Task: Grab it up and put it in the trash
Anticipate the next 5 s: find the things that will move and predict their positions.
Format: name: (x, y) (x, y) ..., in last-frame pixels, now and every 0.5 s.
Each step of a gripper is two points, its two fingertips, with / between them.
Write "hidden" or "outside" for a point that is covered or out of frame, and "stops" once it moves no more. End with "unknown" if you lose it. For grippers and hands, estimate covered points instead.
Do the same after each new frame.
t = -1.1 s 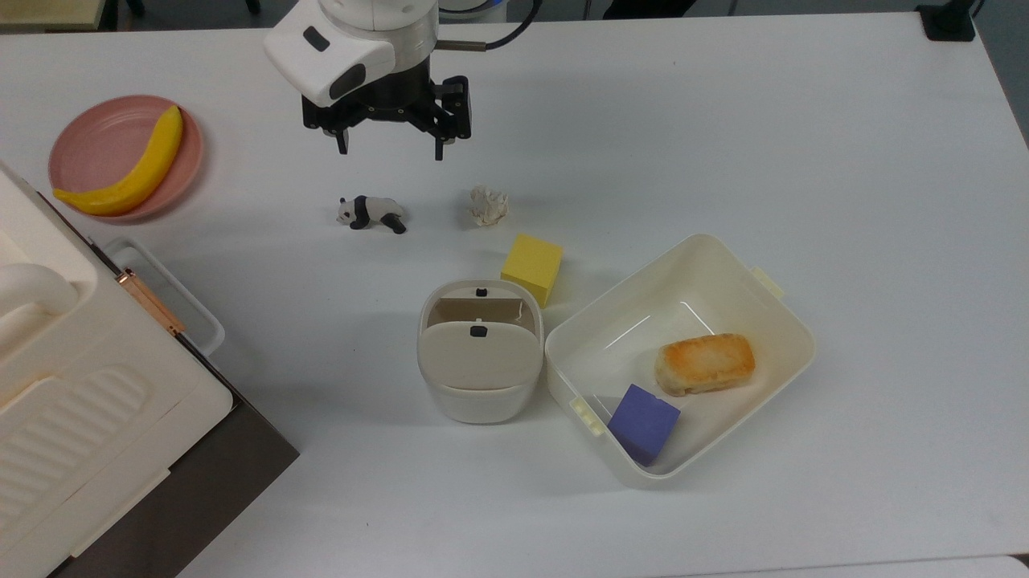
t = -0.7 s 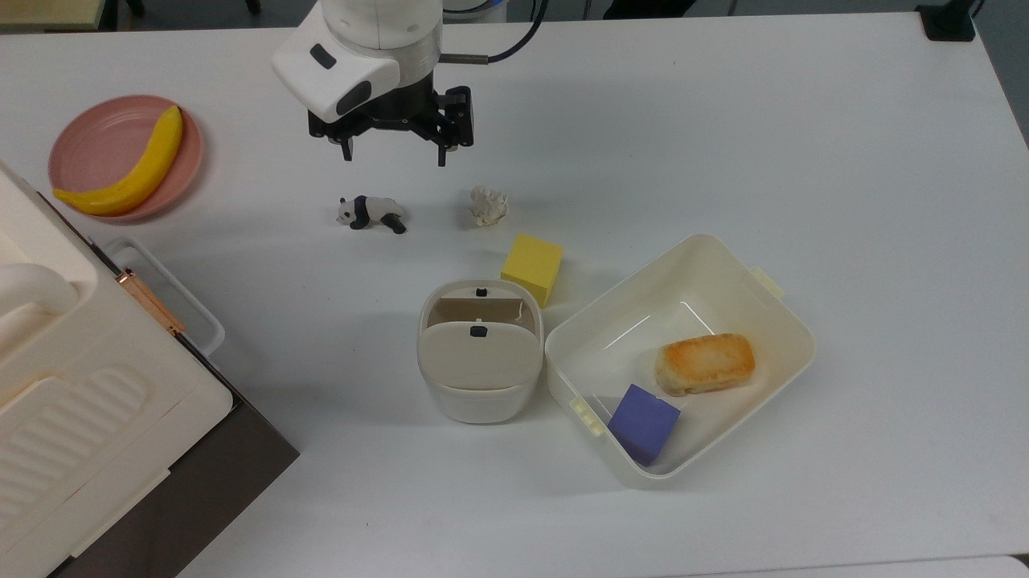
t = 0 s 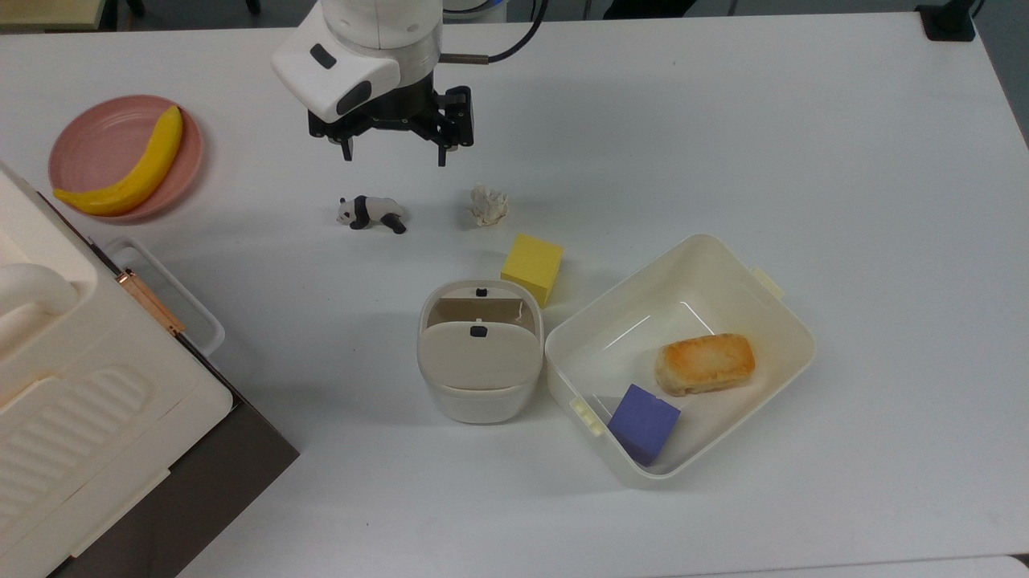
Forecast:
crumpled white paper ball: (489, 206) (489, 206) (489, 206) (489, 206) (489, 206) (489, 206) (489, 206) (489, 206) (493, 206) (486, 203) (476, 264)
gripper: (353, 151)/(438, 156) (354, 152)/(440, 156) (355, 152)/(440, 156) (356, 152)/(439, 157) (355, 153)/(439, 155) (381, 157)/(461, 156) (448, 161)/(518, 151) (461, 184)/(522, 172) (482, 201)/(529, 188) (490, 197)/(503, 193) (458, 257)/(477, 256)

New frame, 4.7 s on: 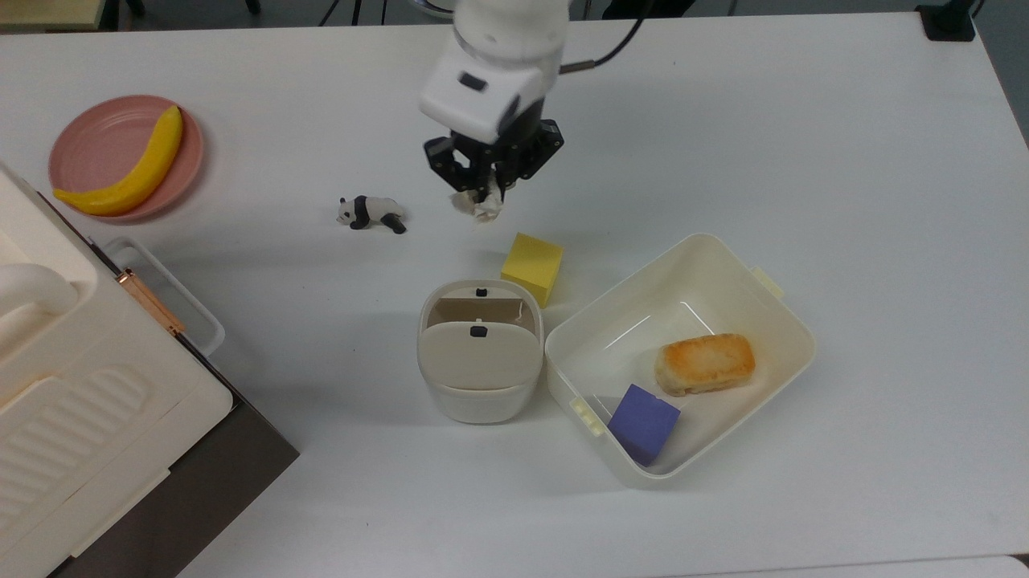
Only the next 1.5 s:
crumpled white paper ball: (478, 199) (475, 314) (479, 332) (479, 332)
gripper: (482, 203)/(495, 200) (443, 304)/(483, 306) (418, 301)/(504, 315) (421, 174)/(505, 181)

